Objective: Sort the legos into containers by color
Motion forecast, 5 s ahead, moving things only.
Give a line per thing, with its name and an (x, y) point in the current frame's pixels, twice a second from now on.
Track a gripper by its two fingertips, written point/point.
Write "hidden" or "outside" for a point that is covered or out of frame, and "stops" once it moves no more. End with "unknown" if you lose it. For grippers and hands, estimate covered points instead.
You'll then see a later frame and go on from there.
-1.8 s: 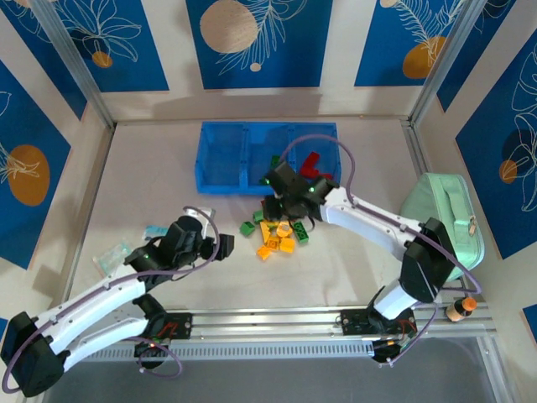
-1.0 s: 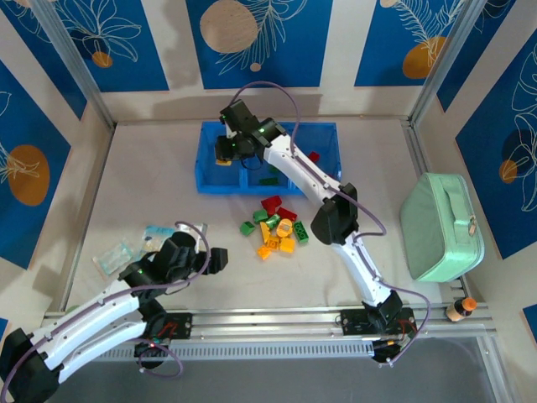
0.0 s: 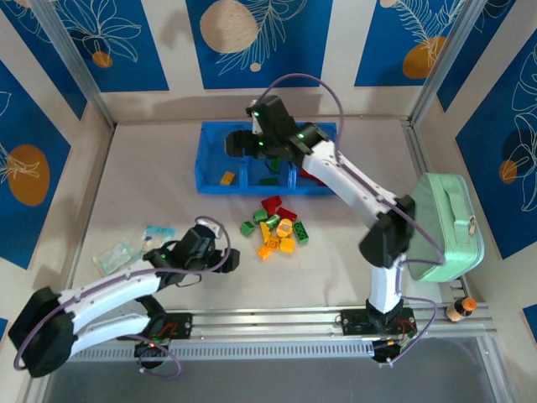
small yellow brick: (263, 253) hidden hidden hidden hidden hidden (229, 181) (229, 181) (229, 181) (229, 181) hidden
small yellow brick: (273, 243) (273, 243) (273, 243) (273, 243) (273, 243) (273, 243) (272, 242) (269, 239) (266, 238) (263, 238) (262, 238)
robot's left gripper: (213, 252)/(235, 256) (252, 243)/(270, 251) (256, 247)/(269, 254) (252, 241)/(260, 244) (220, 173)/(228, 173) (211, 161)/(232, 160) (203, 154)/(228, 153) (195, 199)/(220, 198) (188, 220)/(212, 218) (187, 225)/(211, 223) (194, 242)/(217, 241)
robot's right gripper: (232, 146)/(255, 146) (293, 192)/(313, 195) (325, 210)/(342, 216) (325, 212)/(341, 218) (318, 221)/(334, 226) (316, 227)/(332, 231) (304, 238)/(322, 239) (282, 242)/(302, 240) (285, 245)/(300, 244) (283, 241)/(295, 240) (241, 187)/(253, 186)

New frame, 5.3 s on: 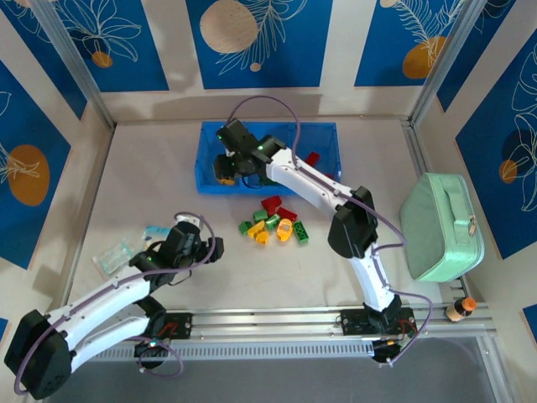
robot's left gripper: (196, 243)/(218, 243) (194, 243)/(217, 243) (200, 245)/(222, 247) (225, 236)/(245, 241) (249, 226)/(261, 230) (256, 220)/(265, 224) (254, 222)/(264, 225) (254, 220)/(265, 225) (251, 224)/(261, 228) (251, 226)/(258, 229) (241, 199)/(247, 200)
robot's right gripper: (222, 171)/(233, 169) (212, 157)/(227, 155) (219, 156)/(244, 154) (263, 182)/(287, 182) (285, 192)/(308, 195) (299, 202)/(322, 206) (299, 203)/(321, 208) (300, 204)/(322, 210) (302, 208)/(324, 213) (305, 209)/(327, 215) (308, 210)/(329, 216)

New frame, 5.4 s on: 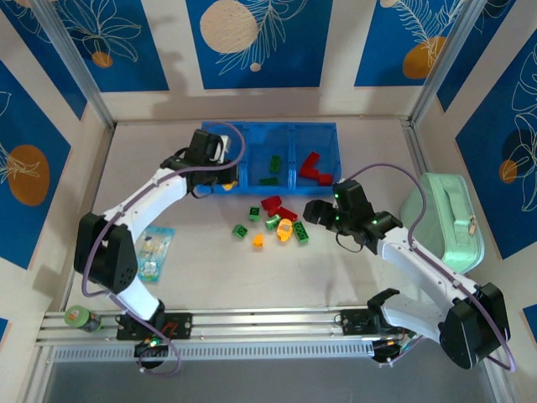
long yellow brick: (228, 182) (228, 171) (234, 163) (235, 158) stops
green square brick: (254, 213) (254, 213) (254, 213) hidden hidden hidden hidden hidden (261, 148) (257, 147) (256, 147)
robot's left gripper: (226, 173)/(232, 173) (210, 155)/(227, 154) (202, 166)/(226, 165) (195, 212)/(219, 211) (193, 228)/(216, 227) (193, 230)/(215, 229) (195, 232)/(217, 231) (206, 236)/(227, 238) (217, 232)/(238, 235) stops
robot's right gripper: (310, 211)/(330, 218) (311, 213)/(331, 219) (299, 213)/(321, 217) (262, 207)/(285, 206) (249, 215)/(268, 212) (252, 213)/(260, 212) (256, 180)/(264, 179) (255, 156)/(279, 154) (268, 173)/(294, 171) (267, 200)/(292, 196) (261, 205)/(285, 199)

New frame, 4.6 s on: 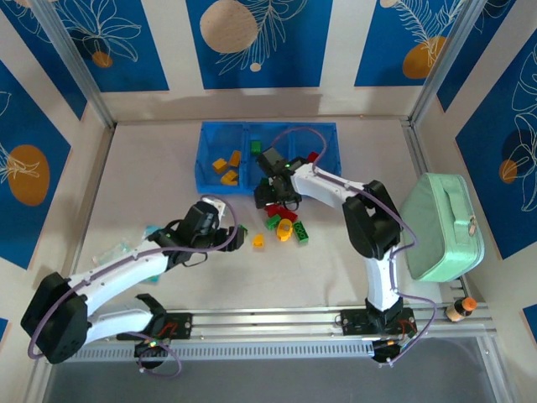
red brick: (271, 202) (271, 203) hidden hidden hidden hidden (307, 177) stops
robot's left gripper: (219, 230)/(240, 234) (217, 232)/(238, 236) (216, 234)/(237, 238) (216, 235)/(236, 238) (216, 234)/(236, 237) (218, 235)/(238, 239) (228, 229)/(248, 234) (255, 218)/(268, 222) (262, 214)/(270, 216) (263, 213)/(271, 214) (249, 209)/(259, 210)
robot's right gripper: (264, 203)/(288, 198) (262, 206)/(285, 200) (263, 208)/(278, 203) (261, 208)/(277, 203) (288, 186)/(306, 183) (314, 177)/(332, 177) (307, 163)/(332, 164) (309, 180)/(335, 180) (316, 195)/(341, 197) stops

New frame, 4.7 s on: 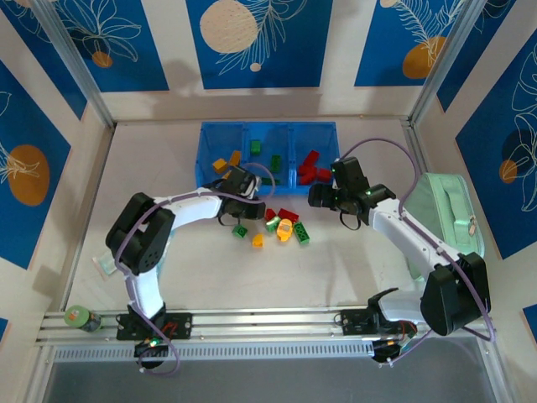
small red brick: (269, 214) (271, 215) hidden hidden hidden hidden hidden hidden (326, 181) stops
robot's left gripper: (254, 211)/(262, 212) (254, 208)/(267, 210) (263, 209)/(276, 212) (264, 213)/(277, 216) (266, 213)/(276, 215) (266, 216)/(273, 217) (278, 193)/(283, 194) (301, 169)/(306, 170) (303, 155)/(322, 160) (279, 175)/(298, 183) (246, 211)/(264, 218)
robot's right gripper: (316, 196)/(341, 199) (317, 198)/(341, 201) (317, 200)/(341, 203) (318, 201)/(342, 204) (319, 201)/(343, 205) (320, 201)/(344, 204) (336, 212)/(359, 219) (336, 219)/(358, 227) (334, 220)/(356, 227) (308, 236)/(330, 236) (297, 236)/(317, 233)

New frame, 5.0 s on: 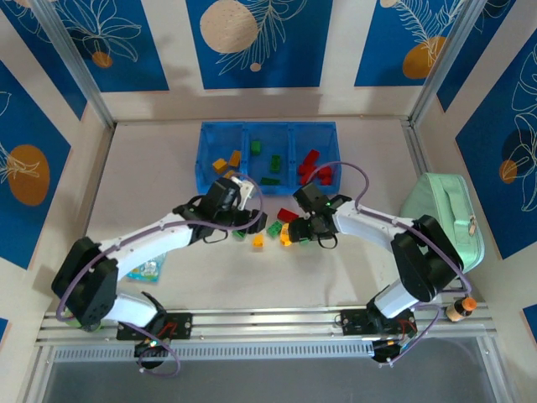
long green brick: (301, 233) (302, 233) hidden hidden hidden hidden hidden (274, 169) (275, 164) (276, 159) (276, 156)
robot's left gripper: (246, 212)/(264, 218) (229, 222)/(247, 228) (224, 224)/(241, 230) (222, 224)/(240, 229) (222, 226)/(238, 231) (200, 231)/(216, 230) (194, 241)/(210, 240) (198, 246)/(215, 245) (204, 245)/(221, 245) stops
robot's right gripper: (297, 235)/(317, 233) (297, 234)/(312, 232) (302, 240)/(316, 238) (300, 237)/(315, 236) (303, 238)/(311, 236) (288, 193)/(296, 192) (274, 172)/(283, 170) (269, 174)/(291, 169) (279, 201)/(300, 196) (278, 214)/(298, 208) (276, 218)/(296, 212)

